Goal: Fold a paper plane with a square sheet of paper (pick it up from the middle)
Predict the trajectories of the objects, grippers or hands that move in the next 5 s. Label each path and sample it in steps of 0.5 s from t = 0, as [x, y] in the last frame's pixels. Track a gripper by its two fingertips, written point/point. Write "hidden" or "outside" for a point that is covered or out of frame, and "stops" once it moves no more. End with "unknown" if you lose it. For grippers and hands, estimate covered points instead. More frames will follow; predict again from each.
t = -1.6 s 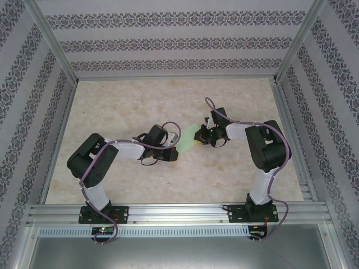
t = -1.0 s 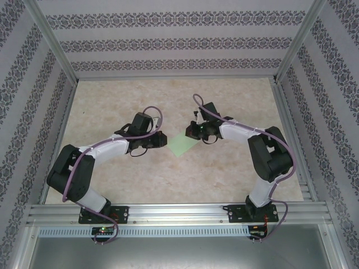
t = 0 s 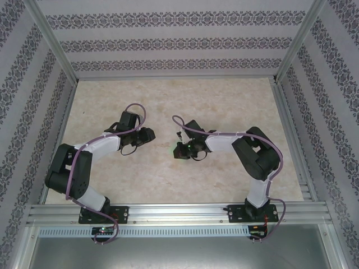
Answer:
robot's left gripper: [149, 140]/[153, 137] [150, 142]/[157, 138] [154, 140]/[162, 136] [160, 147]/[168, 144] [162, 153]/[170, 149] [163, 156]/[171, 152] [166, 155]/[175, 151] [166, 154]/[176, 150] [168, 154]/[178, 151] [166, 148]/[176, 146] [166, 149]/[176, 147]
robot's right gripper: [174, 158]/[174, 158] [189, 139]/[196, 141] [186, 137]/[193, 139] [177, 133]/[183, 134] [176, 140]/[181, 141] [178, 141]/[182, 143] stops

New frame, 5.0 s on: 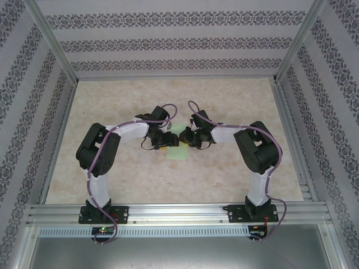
robot's left gripper: [166, 149]/[176, 147] [168, 149]/[177, 147] [166, 153]/[176, 152] [166, 157]/[177, 155] [169, 157]/[178, 155] [170, 147]/[179, 145] [171, 154]/[177, 151] [175, 147]/[181, 145] stops
robot's right gripper: [179, 141]/[182, 143] [180, 141]/[182, 143] [180, 141]/[182, 143] [180, 141]/[182, 142] [180, 141]/[182, 143] [180, 141]/[182, 143] [180, 141]/[182, 143] [181, 141]/[182, 143] [184, 138]/[187, 141] [190, 139]/[193, 142] [183, 139]/[187, 141]

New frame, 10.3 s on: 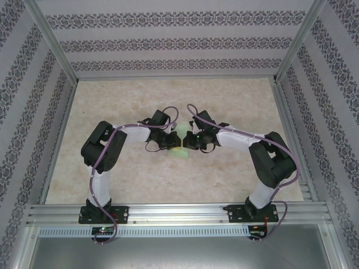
robot's left gripper: [179, 147]/[180, 147] [179, 147]/[180, 147] [179, 147]/[180, 147] [179, 147]/[180, 147] [179, 148]/[179, 147] [179, 148]/[180, 147] [176, 147]/[178, 147] [171, 143]/[172, 143] [166, 133]/[167, 133] [174, 143]/[174, 143] [172, 144]/[173, 144]
robot's right gripper: [184, 146]/[184, 146] [183, 152]/[183, 152] [185, 157]/[185, 157] stops

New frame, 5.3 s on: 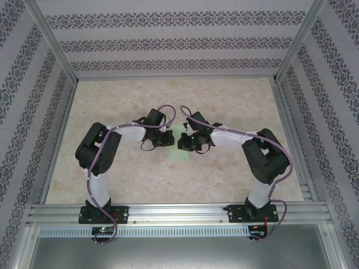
robot's left gripper: [172, 144]/[173, 144] [172, 144]/[173, 144] [172, 144]/[172, 144] [172, 144]/[172, 144] [172, 144]/[172, 144] [172, 144]/[172, 144] [172, 144]/[174, 143] [169, 135]/[175, 133] [167, 145]/[174, 141] stops
robot's right gripper: [179, 149]/[179, 149] [177, 151]/[178, 151] [179, 154]/[180, 154] [190, 163]/[191, 163] [178, 149]/[178, 149] [182, 154]/[182, 154] [194, 160]/[195, 160] [184, 139]/[190, 141] [181, 141]/[186, 143] [183, 140]/[189, 142] [184, 141]/[185, 142]

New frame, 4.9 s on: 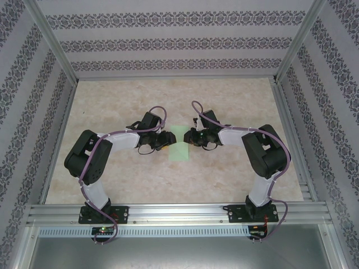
light green paper sheet: [179, 143] [179, 143] [179, 143] [176, 138] [167, 124] [159, 113] [160, 115] [166, 124] [172, 133] [178, 136] [178, 136]
robot's left gripper: [168, 146]/[175, 143] [171, 146]/[177, 142] [174, 146]/[179, 143] [177, 146]/[178, 145] [170, 131]/[171, 131] [157, 114]/[158, 115] [170, 127]/[170, 128] [174, 136]/[177, 139] [181, 136]/[189, 141] [155, 128]/[170, 128] [132, 137]/[150, 131]
robot's right gripper: [183, 141]/[186, 142] [187, 142]/[187, 142] [187, 142]/[188, 142] [189, 133]/[197, 137] [209, 126]/[224, 134] [218, 128]/[234, 136] [231, 132]/[247, 142] [234, 132]/[250, 144] [232, 131]/[248, 142] [203, 128]/[216, 133] [164, 129]/[171, 131]

